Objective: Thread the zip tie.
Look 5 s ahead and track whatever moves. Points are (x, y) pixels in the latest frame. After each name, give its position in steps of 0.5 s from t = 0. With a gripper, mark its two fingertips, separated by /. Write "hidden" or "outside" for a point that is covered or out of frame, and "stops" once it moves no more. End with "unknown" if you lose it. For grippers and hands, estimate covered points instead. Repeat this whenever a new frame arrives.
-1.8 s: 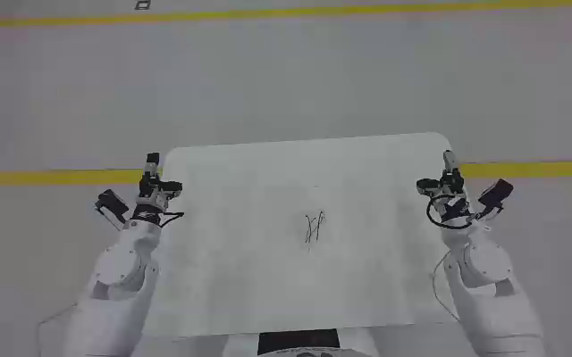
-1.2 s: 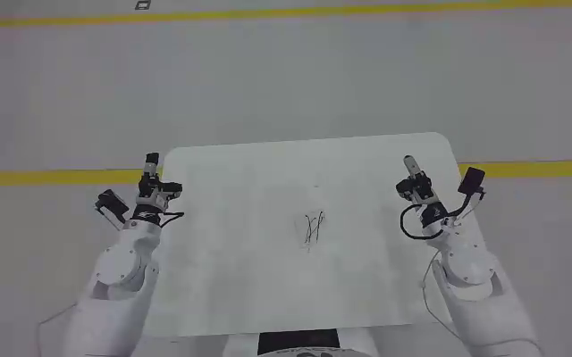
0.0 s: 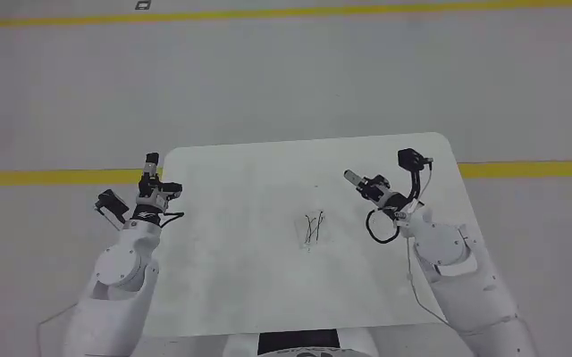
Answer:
robot's right gripper: (344, 173)/(372, 183) (318, 191)/(361, 190) (308, 210)/(351, 199) (300, 232)/(342, 213) (293, 236)/(336, 220) (293, 236)/(336, 220) (293, 236)/(336, 220) (290, 238)/(333, 219) (284, 240)/(327, 224) (283, 239)/(326, 225) (286, 236)/(329, 223)

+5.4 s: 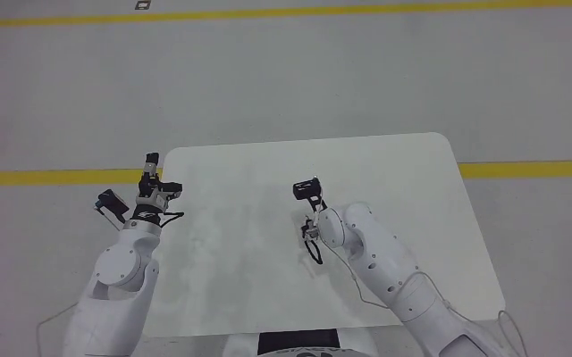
robot's right gripper: (300, 231)/(321, 225) (304, 231)/(320, 226) (307, 231)/(318, 228) (309, 231)/(318, 228) (309, 231)/(320, 229) (310, 232)/(319, 230) (314, 230)/(314, 230) (312, 230)/(312, 229) (310, 225)/(310, 225) (309, 222)/(309, 222) (304, 222)/(313, 220)

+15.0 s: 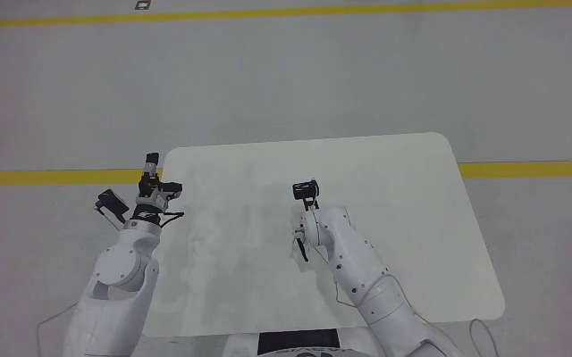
black zip tie: hidden hidden hidden hidden (308, 224) (308, 223) (308, 223) (307, 220) (303, 219) (300, 212) (293, 202)
robot's left gripper: (173, 185)/(152, 154) (173, 185)/(152, 154) (173, 185)/(152, 154) (173, 185)/(152, 154) (173, 185)/(152, 154) (173, 185)/(152, 154) (173, 185)/(152, 154) (173, 185)/(152, 154) (173, 185)/(152, 154) (173, 185)/(152, 154) (177, 169)/(170, 149)
robot's right gripper: (311, 227)/(314, 226) (311, 225)/(312, 225) (305, 230)/(305, 230) (301, 229)/(311, 227) (304, 227)/(312, 225) (305, 225)/(313, 224) (307, 225)/(308, 224) (305, 221)/(306, 221) (298, 219)/(298, 219) (298, 214)/(298, 214) (286, 194)/(287, 194)

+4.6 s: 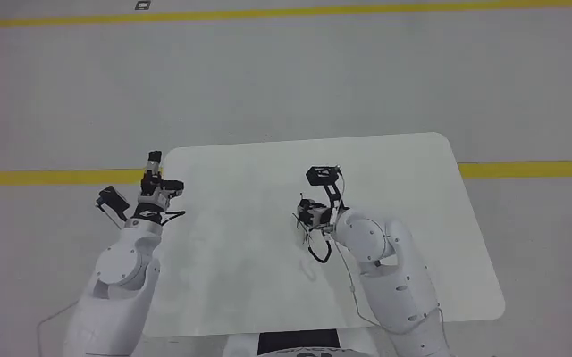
black zip tie: (299, 211) (292, 199) (284, 182) (282, 178) (279, 172) (278, 169) (276, 170) (274, 172) (273, 173) stops
robot's left gripper: (175, 183)/(155, 152) (177, 169)/(170, 149) (186, 159)/(214, 163) (197, 164)/(231, 174) (216, 175)/(256, 197) (228, 175)/(268, 207) (234, 177)/(272, 212) (237, 175)/(275, 210) (234, 174)/(272, 208) (250, 179)/(267, 195) (254, 180)/(268, 194)
robot's right gripper: (296, 210)/(297, 210) (286, 195)/(287, 195) (280, 181)/(280, 181) (278, 177)/(278, 178) (274, 168)/(274, 168) (274, 165)/(274, 166) (272, 166)/(273, 166) (271, 168)/(271, 168) (269, 169)/(269, 170) (267, 171)/(267, 171) (265, 174)/(265, 174)

